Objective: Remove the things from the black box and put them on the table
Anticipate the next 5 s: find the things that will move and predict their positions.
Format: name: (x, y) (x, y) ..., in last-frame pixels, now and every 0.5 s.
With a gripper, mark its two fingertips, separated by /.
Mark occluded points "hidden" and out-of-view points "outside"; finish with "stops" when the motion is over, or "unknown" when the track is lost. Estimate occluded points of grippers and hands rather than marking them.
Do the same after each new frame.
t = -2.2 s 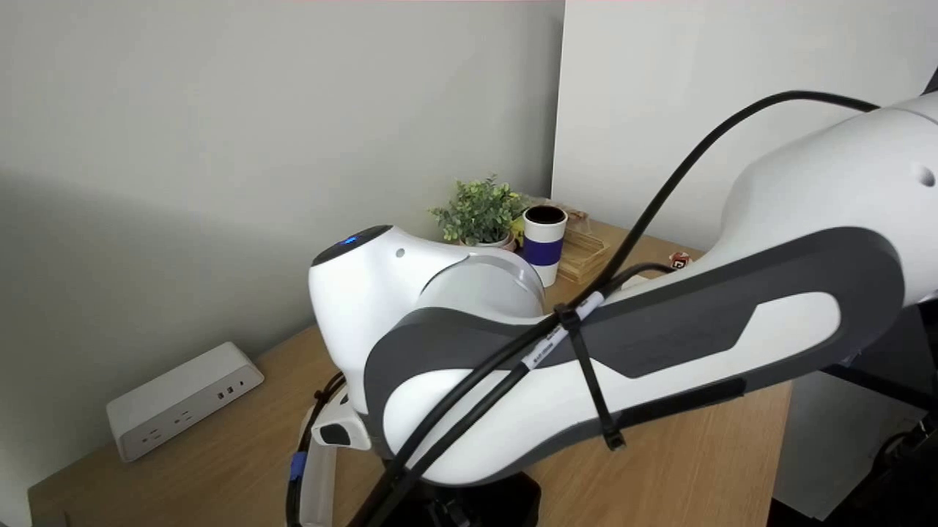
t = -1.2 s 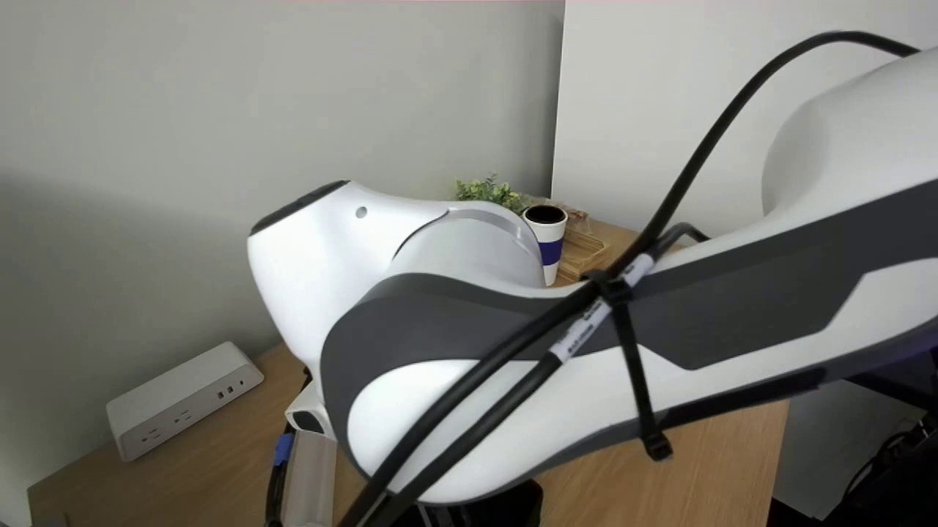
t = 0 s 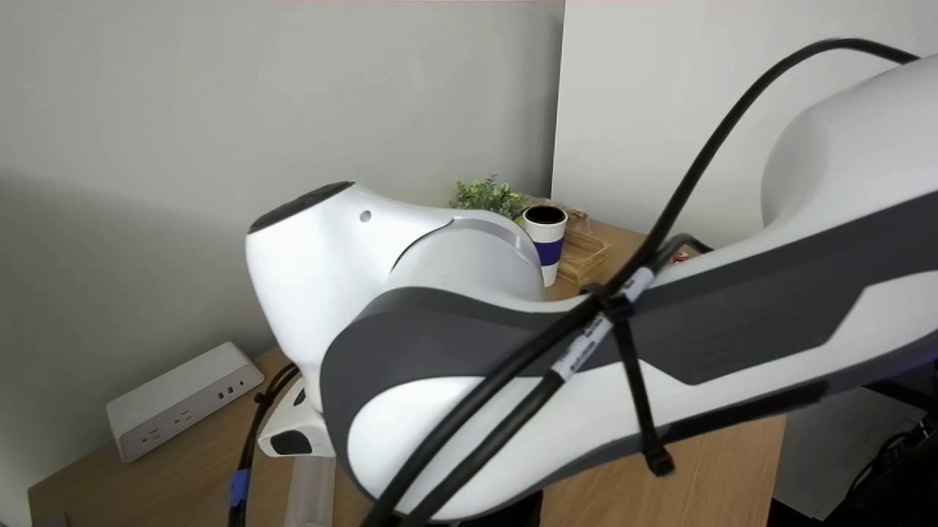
black box: (456, 514) (456, 514) hidden hidden (456, 514) (456, 514) (456, 514) hidden hidden (427, 505) (428, 504)
gripper: (413, 513)/outside outside outside outside outside outside outside (411, 483)/outside (403, 476)/(458, 525) (389, 481)/outside (368, 482)/outside

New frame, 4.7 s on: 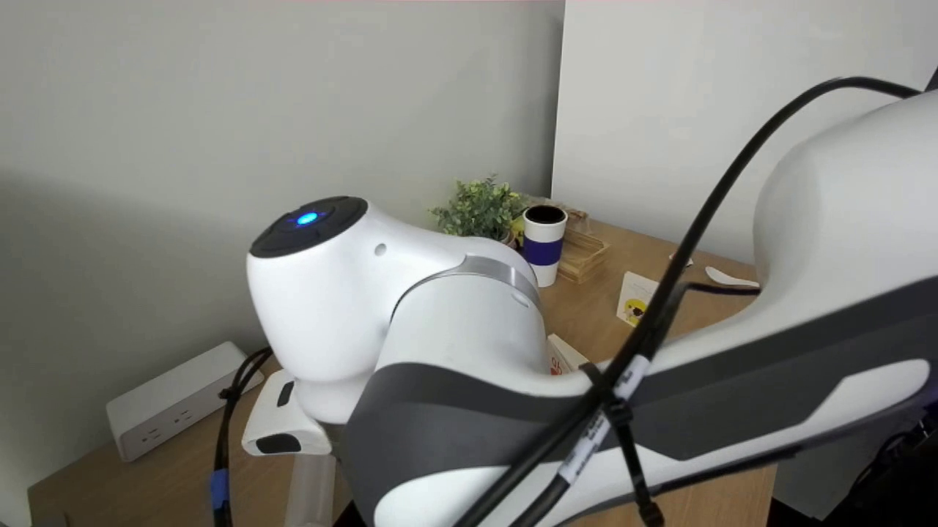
gripper: (376, 482)/outside (367, 484)/outside (368, 486)/outside (368, 486)/outside (364, 488)/outside (366, 492)/outside (371, 509)/outside (381, 517)/outside (387, 519)/outside (391, 520)/outside outside

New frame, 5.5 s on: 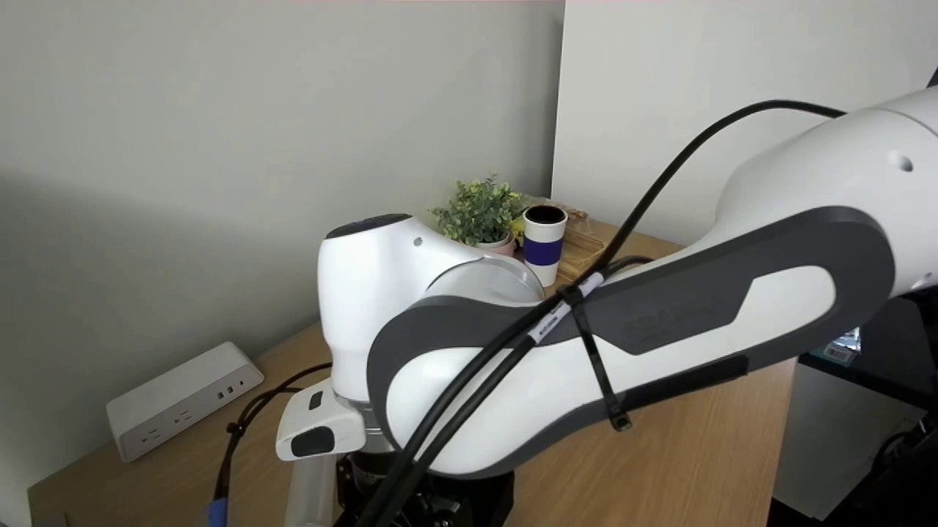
purple toy: hidden hidden hidden hidden hidden (401, 508) (398, 452) (395, 396) (413, 385) (437, 386) (461, 386)
gripper: outside outside outside outside outside (389, 515)/outside (379, 449)/(405, 477) (387, 382)/(401, 413) (422, 367)/(427, 396) (454, 367)/(458, 398) (442, 370)/(442, 424)

